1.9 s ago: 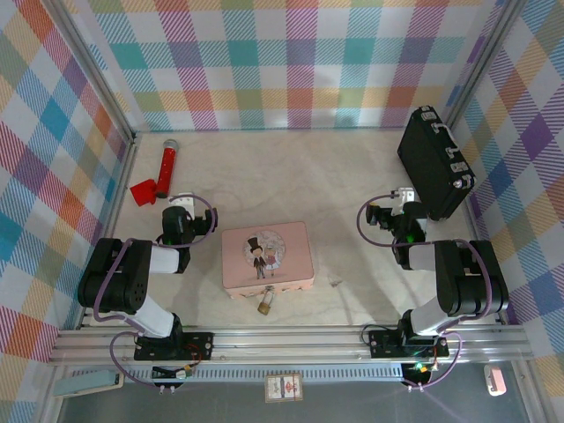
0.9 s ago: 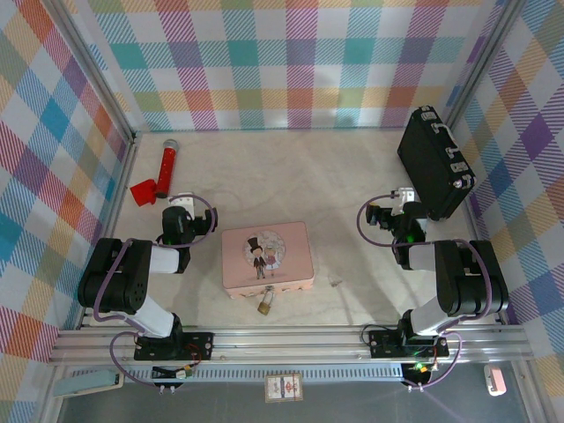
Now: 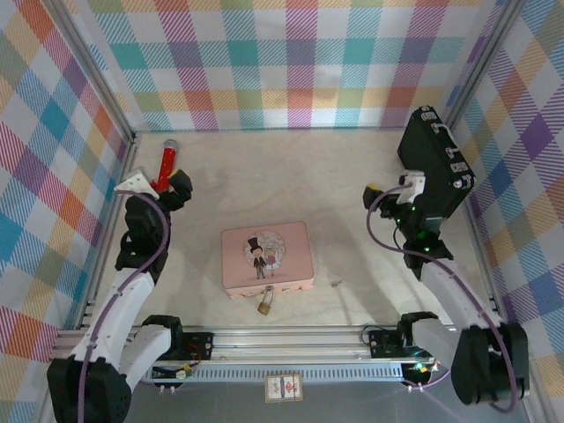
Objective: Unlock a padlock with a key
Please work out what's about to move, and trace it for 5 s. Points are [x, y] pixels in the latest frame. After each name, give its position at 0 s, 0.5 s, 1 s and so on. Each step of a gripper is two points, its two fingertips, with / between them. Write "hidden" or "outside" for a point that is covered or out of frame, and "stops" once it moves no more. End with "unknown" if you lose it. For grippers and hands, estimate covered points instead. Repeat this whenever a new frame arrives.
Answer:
robot's left gripper: [143, 185]/[174, 170] [165, 219]/[192, 203] [194, 238]/[223, 231] [193, 241]/[222, 237] [193, 239]/[222, 236] [194, 239]/[222, 236] [194, 239]/[223, 236] [194, 239]/[223, 236] [194, 239]/[223, 236] [194, 240]/[223, 237] [209, 221]/[234, 216]
robot's right gripper: [374, 183]/[405, 183] [383, 190]/[411, 201] [351, 234]/[378, 242] [342, 274]/[361, 281] [338, 278]/[350, 285] [337, 280]/[347, 286] [332, 274]/[340, 279] [329, 281]/[337, 285] [333, 282]/[336, 283] [336, 268]/[337, 268] [300, 233]/[301, 232]

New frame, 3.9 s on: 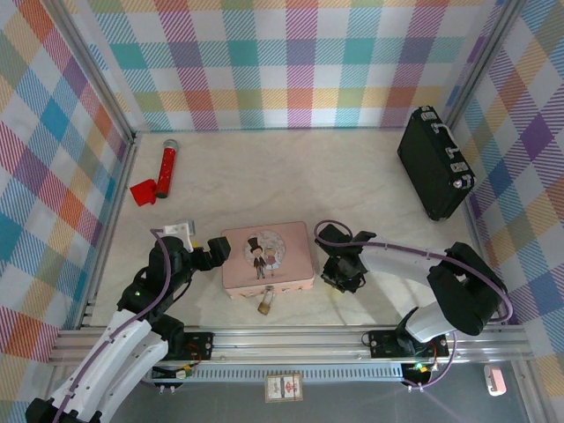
small silver key: hidden hidden hidden [274, 236] [265, 238] [259, 238] [256, 238] hidden hidden hidden hidden
robot's left gripper: [194, 239]/[223, 236] [194, 240]/[223, 237] [203, 230]/[230, 225] [231, 221]/[251, 217] [247, 224]/[260, 222] [251, 226]/[259, 223] [251, 229]/[256, 226] [246, 227]/[251, 224] [244, 226]/[248, 223] [241, 227]/[244, 224] [241, 228]/[242, 226]
robot's right gripper: [332, 282]/[336, 284] [337, 278]/[338, 278] [309, 234]/[310, 234] [274, 232]/[274, 231] [267, 233]/[267, 232] [262, 228]/[263, 228] [258, 226]/[259, 225] [254, 228]/[254, 227] [248, 228]/[249, 228] stops

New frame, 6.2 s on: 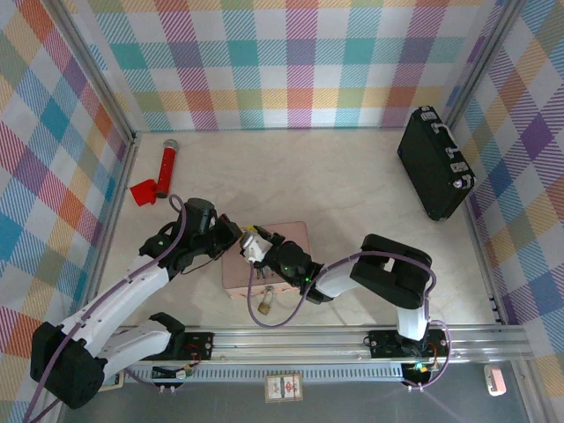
small silver key: [242, 231] [238, 230] [247, 210] [262, 213] [277, 217] [287, 221] [290, 226] stops
robot's left gripper: [238, 228]/[238, 228] [230, 226]/[230, 226] [241, 204]/[241, 204] [271, 201]/[271, 201] [279, 213]/[280, 213] [283, 218]/[284, 218] [287, 222]/[287, 222] [287, 222]/[287, 222] [287, 223]/[287, 223] [286, 222]/[286, 222] [259, 203]/[272, 212]
robot's right gripper: [243, 232]/[248, 226] [255, 239]/[262, 230] [298, 212]/[308, 205] [300, 219]/[307, 214] [297, 224]/[301, 218] [297, 225]/[301, 219] [295, 224]/[298, 219] [291, 225]/[293, 222] [291, 228]/[292, 226] [292, 226]/[292, 226] [296, 224]/[296, 224]

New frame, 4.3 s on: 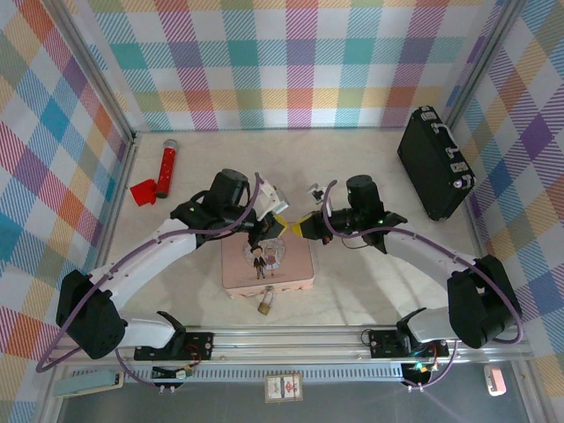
pink tin box: [268, 259] [268, 259] [268, 259] [268, 259] [268, 259] [271, 257] [283, 242] [298, 219] [298, 214] stops
brass padlock: [266, 303] [266, 303] [266, 303] [266, 303] [266, 303] [268, 300] [281, 286] [287, 259] [288, 254] stops
small silver key: [290, 227] [292, 227] [300, 222] [315, 217] [321, 218] [321, 218] [321, 218] [326, 221] [328, 222] [309, 247] [301, 261]
robot's left gripper: [287, 223]/[287, 223] [274, 210]/[280, 218] [227, 212]/[250, 216] [221, 266]/[247, 273] [221, 286]/[248, 294] [225, 281]/[251, 290] [240, 263]/[266, 269] [247, 240]/[272, 242] [240, 235]/[265, 237] [226, 244]/[250, 247] [250, 251]/[268, 255]
robot's right gripper: [292, 227]/[292, 227] [294, 223]/[294, 223] [302, 219]/[302, 219] [324, 219]/[324, 219] [326, 217]/[327, 217] [326, 216]/[327, 216] [326, 217]/[326, 217] [331, 219]/[331, 219] [333, 221]/[334, 221] [318, 239]/[318, 238] [305, 264]/[306, 264]

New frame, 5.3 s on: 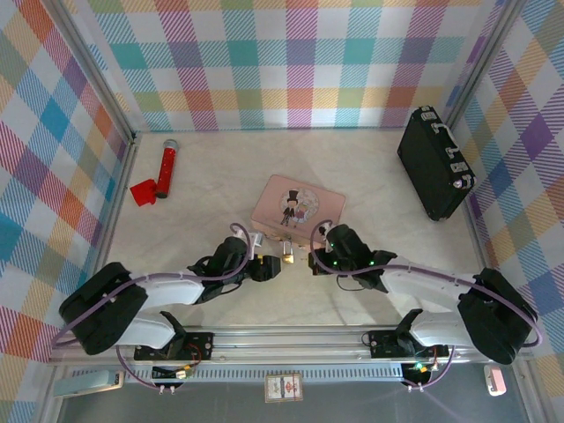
pink tin box: [298, 214] [298, 211] [299, 209] [299, 208] [298, 208] [297, 209] [296, 209] [290, 210] [279, 209] [267, 208] [262, 209]
brass padlock: [288, 254] [290, 251] [291, 247] [293, 246] [292, 246] [290, 246] [287, 246] [282, 245] [272, 244] [266, 245] [268, 247]
small silver key: [306, 259] [308, 250] [311, 241] [313, 240] [315, 241] [317, 242] [319, 243] [314, 248] [299, 246] [291, 240] [294, 251]
robot's left gripper: [266, 254]/[281, 258] [277, 249]/[289, 251] [280, 244]/[293, 246] [285, 240]/[297, 243] [292, 242]/[298, 244] [295, 243]/[298, 244] [292, 244]/[294, 244] [284, 243]/[286, 243] [275, 241]/[276, 241] [266, 242]/[267, 242] [267, 241]/[268, 241]
robot's right gripper: [310, 255]/[311, 255] [317, 244]/[317, 244] [318, 236]/[318, 236] [321, 235]/[321, 235] [323, 236]/[323, 236] [324, 236]/[325, 236] [328, 240]/[328, 240] [321, 245]/[321, 245] [307, 245]/[308, 245] [296, 227]/[296, 227] [300, 245]/[301, 245]

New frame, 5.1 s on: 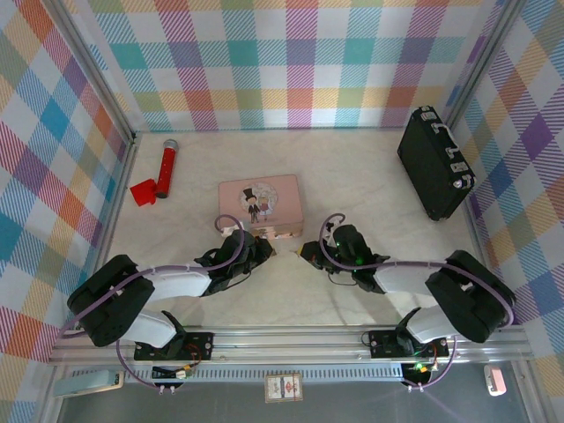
robot's right gripper: [301, 248]/[301, 248] [301, 251]/[301, 252] [294, 254]/[294, 255] stops

